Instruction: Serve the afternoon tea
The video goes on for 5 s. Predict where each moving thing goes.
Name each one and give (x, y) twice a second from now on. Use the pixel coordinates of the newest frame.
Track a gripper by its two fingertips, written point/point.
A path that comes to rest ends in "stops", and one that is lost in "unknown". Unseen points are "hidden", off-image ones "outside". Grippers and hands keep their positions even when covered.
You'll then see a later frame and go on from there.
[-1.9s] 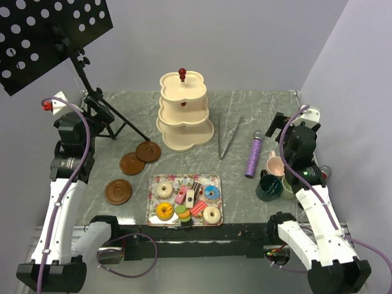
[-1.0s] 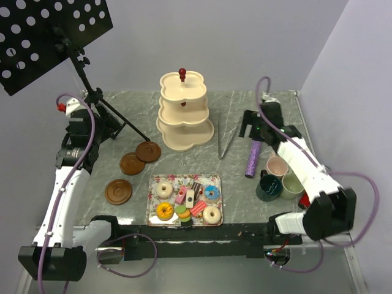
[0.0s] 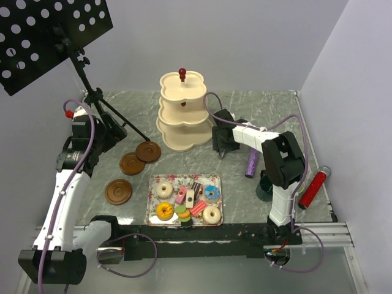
metal tongs: (227, 136) (231, 136) (232, 135) (230, 134) (234, 128) (239, 126) (239, 144) (236, 172) (230, 187) (223, 194) (209, 194)
robot's left gripper: (106, 143)/(124, 130) (106, 143)/(125, 130) (108, 142)/(126, 130) (107, 141)/(126, 129) (108, 141)/(126, 128) (108, 141)/(126, 128) (109, 140)/(127, 129) (109, 139)/(128, 128) (99, 142)/(119, 131) (95, 141)/(116, 130) (96, 148)/(118, 137)
robot's right gripper: (218, 149)/(231, 149) (228, 150)/(239, 150) (225, 142)/(241, 141) (225, 139)/(238, 139) (230, 138)/(240, 137) (235, 138)/(245, 138) (240, 146)/(251, 145) (233, 180)/(243, 178) (222, 203)/(231, 199) (222, 203)/(232, 198) (206, 201)/(216, 195)

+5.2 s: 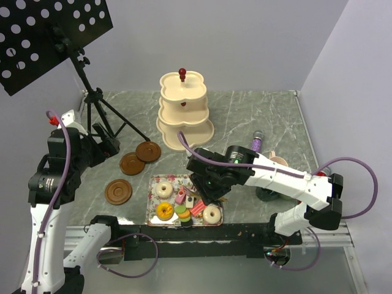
metal tongs: (204, 194) (200, 193) (200, 193) (201, 195) (210, 180) (224, 151) (230, 115) (229, 122) (227, 119) (219, 119) (214, 118)
white cake slice: (190, 198) (190, 198) (190, 198) (190, 198) (194, 179) (202, 143) (204, 101) (204, 108) (205, 107) (198, 109) (192, 112)
robot's left gripper: (97, 152)/(118, 141) (101, 153)/(122, 143) (102, 150)/(123, 140) (101, 151)/(123, 141) (102, 151)/(123, 142) (100, 151)/(123, 142) (96, 147)/(120, 139) (96, 148)/(119, 139) (98, 143)/(121, 135) (97, 140)/(120, 132) (97, 139)/(120, 131)
robot's right gripper: (205, 203)/(215, 197) (201, 200)/(210, 194) (201, 200)/(210, 194) (202, 203)/(211, 198) (205, 201)/(211, 198) (221, 157)/(227, 157) (229, 118)/(234, 117) (225, 123)/(229, 123) (227, 125)/(231, 125) (215, 123)/(218, 123) (210, 122)/(218, 122)

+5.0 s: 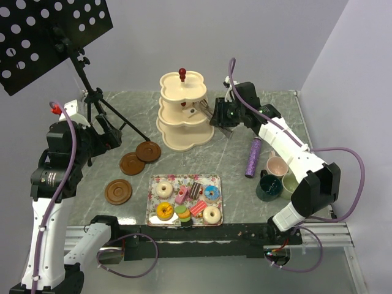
metal tongs: (214, 118) (218, 118) (224, 140) (221, 168) (214, 188) (209, 196) (207, 197) (208, 198) (205, 190) (214, 165) (221, 138)
pink cake slice: (181, 195) (181, 195) (181, 195) (181, 195) (181, 195) (181, 195) (181, 194) (182, 193) (181, 183) (189, 150) (201, 122)
robot's left gripper: (97, 140)/(120, 131) (99, 141)/(121, 132) (99, 140)/(122, 131) (99, 145)/(122, 137) (101, 153)/(123, 145) stops
robot's right gripper: (210, 123)/(218, 122) (211, 122)/(220, 121) (225, 140)/(233, 138) (217, 185)/(224, 181) (212, 207)/(220, 199) (210, 207)/(218, 196) (208, 208)/(215, 196) (207, 208)/(214, 197) (205, 199)/(210, 191) (218, 161)/(225, 156) (218, 137)/(225, 134)

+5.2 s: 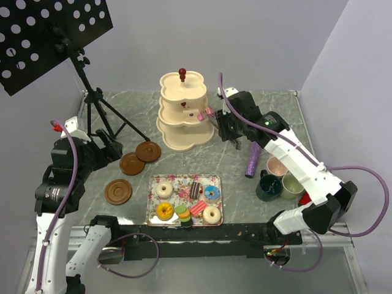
metal tongs: (224, 130) (221, 120) (215, 113) (208, 113) (208, 113) (213, 116) (223, 125) (225, 144) (220, 180) (220, 196) (218, 196)
pink cake slice: (205, 114) (204, 103) (200, 99) (192, 103) stops
robot's left gripper: (99, 153)/(121, 144) (99, 153)/(121, 144) (100, 153)/(122, 144) (101, 151)/(123, 142) (102, 151)/(124, 142) (104, 152)/(125, 143) (100, 152)/(122, 143) (97, 155)/(120, 146) (99, 158)/(121, 148) (99, 162)/(121, 152) (101, 167)/(122, 156)
robot's right gripper: (220, 133)/(227, 131) (218, 121)/(225, 119) (211, 116)/(218, 114) (205, 117)/(214, 115) (204, 117)/(215, 114) (209, 121)/(220, 118) (220, 132)/(230, 129) (225, 144)/(235, 141) (221, 193)/(230, 187) (219, 204)/(230, 195) (219, 206)/(229, 196)

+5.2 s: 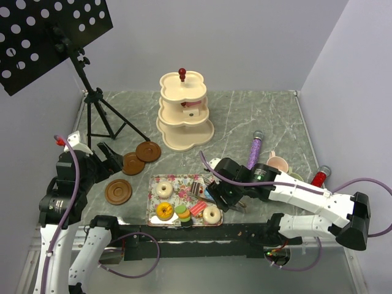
metal tongs: (217, 197) (213, 196) (208, 197) (210, 202) (210, 202) (209, 200) (208, 198) (206, 198) (208, 189) (212, 159) (198, 139)
striped chocolate cake slice: (196, 190) (194, 192) (190, 194) (190, 194) (190, 192) (190, 189) (191, 187) (191, 187) (191, 175) (191, 137) (177, 125)
robot's left gripper: (101, 167)/(122, 156) (101, 165)/(122, 155) (101, 165)/(122, 155) (101, 167)/(122, 157) (102, 166)/(123, 156) (104, 161)/(125, 152) (105, 159)/(126, 150) (105, 160)/(126, 151) (105, 160)/(126, 151) (107, 147)/(128, 139) (110, 147)/(129, 138)
robot's right gripper: (218, 207)/(229, 196) (215, 205)/(223, 196) (207, 204)/(215, 194) (212, 212)/(221, 203) (211, 212)/(219, 204) (211, 208)/(219, 202) (209, 208)/(217, 201) (208, 208)/(216, 202) (210, 205)/(215, 201) (212, 166)/(218, 164) (199, 147)/(204, 145)

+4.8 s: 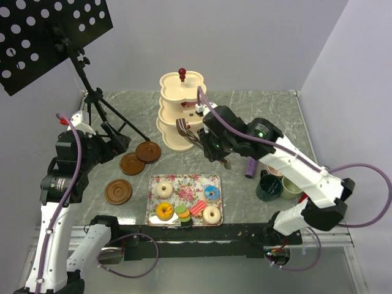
metal tongs: (205, 146) (193, 131) (184, 119) (182, 116) (182, 115) (182, 122) (181, 130) (180, 150) (200, 181) (193, 192) (185, 192)
striped chocolate cake slice: (183, 127) (175, 118) (170, 107) (171, 105) stops
robot's left gripper: (110, 147)/(129, 138) (109, 147)/(130, 138) (110, 146)/(131, 137) (111, 146)/(131, 137) (111, 145)/(132, 137) (111, 145)/(131, 136) (109, 145)/(129, 136) (110, 157)/(129, 146) (108, 166)/(127, 153) (107, 171)/(126, 158) (107, 171)/(125, 158)
robot's right gripper: (206, 154)/(211, 151) (190, 136)/(195, 133) (185, 127)/(189, 125) (182, 121)/(187, 119) (181, 123)/(189, 120) (181, 125)/(190, 121) (183, 130)/(192, 125) (180, 157)/(188, 150) (203, 193)/(211, 185) (195, 199)/(204, 189) (187, 199)/(196, 187)

